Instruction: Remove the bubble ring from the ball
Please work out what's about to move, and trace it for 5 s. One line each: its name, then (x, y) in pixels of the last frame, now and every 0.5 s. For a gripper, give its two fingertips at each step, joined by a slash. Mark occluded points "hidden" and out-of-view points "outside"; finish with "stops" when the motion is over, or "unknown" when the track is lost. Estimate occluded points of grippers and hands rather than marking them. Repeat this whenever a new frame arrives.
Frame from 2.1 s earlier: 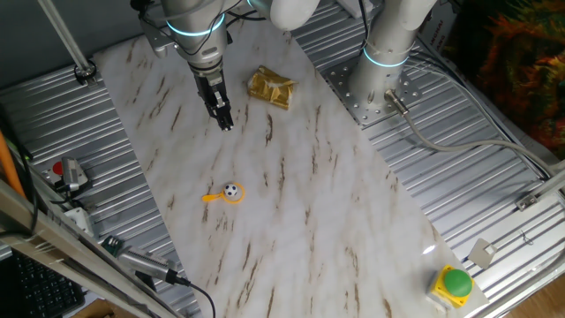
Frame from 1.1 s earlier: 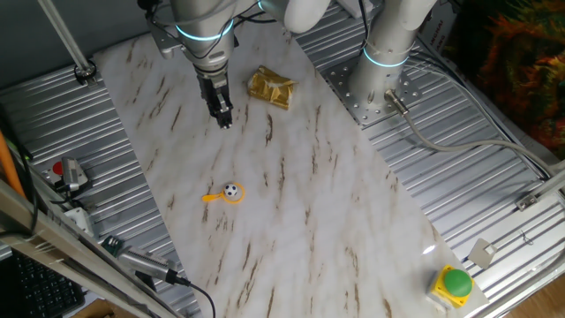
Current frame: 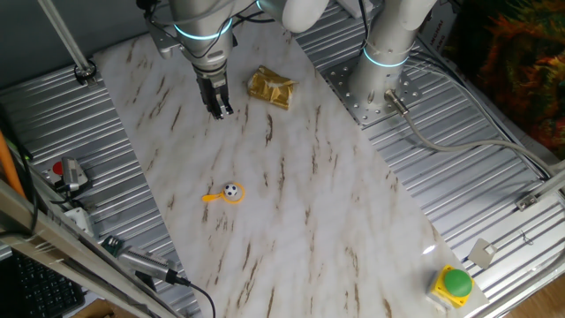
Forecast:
gripper: (218, 118)/(218, 118) (219, 118)/(219, 118) (219, 117)/(219, 117) (219, 117)/(219, 117) (217, 118)/(217, 118) (198, 137)/(198, 137) (194, 155)/(194, 155) (194, 170)/(194, 170) (199, 181)/(199, 181) (201, 186)/(201, 186) (202, 189)/(202, 189)

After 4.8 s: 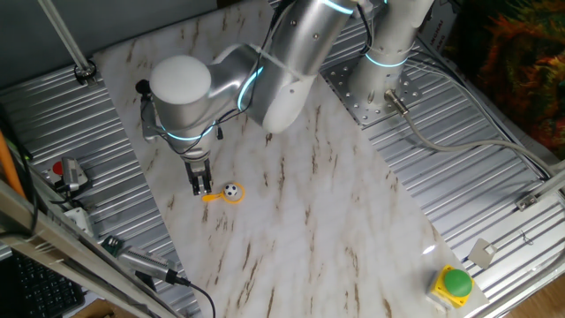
gripper: (202, 188)/(202, 188) (202, 190)/(202, 190) (203, 191)/(203, 191) (206, 195)/(206, 195) (207, 197)/(207, 197) (207, 197)/(207, 197) (207, 197)/(207, 197) (207, 200)/(207, 195) stops

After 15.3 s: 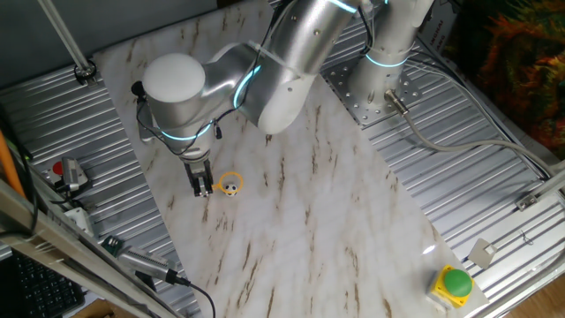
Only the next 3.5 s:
orange bubble ring: (221, 185) (224, 175) (224, 157) (223, 137) (224, 137) (222, 140) (224, 145) (224, 148)
gripper: (204, 192)/(203, 188) (207, 182)/(206, 177) (208, 161)/(206, 157) (208, 143)/(206, 139) (208, 148)/(206, 145) (209, 149)/(207, 145) stops

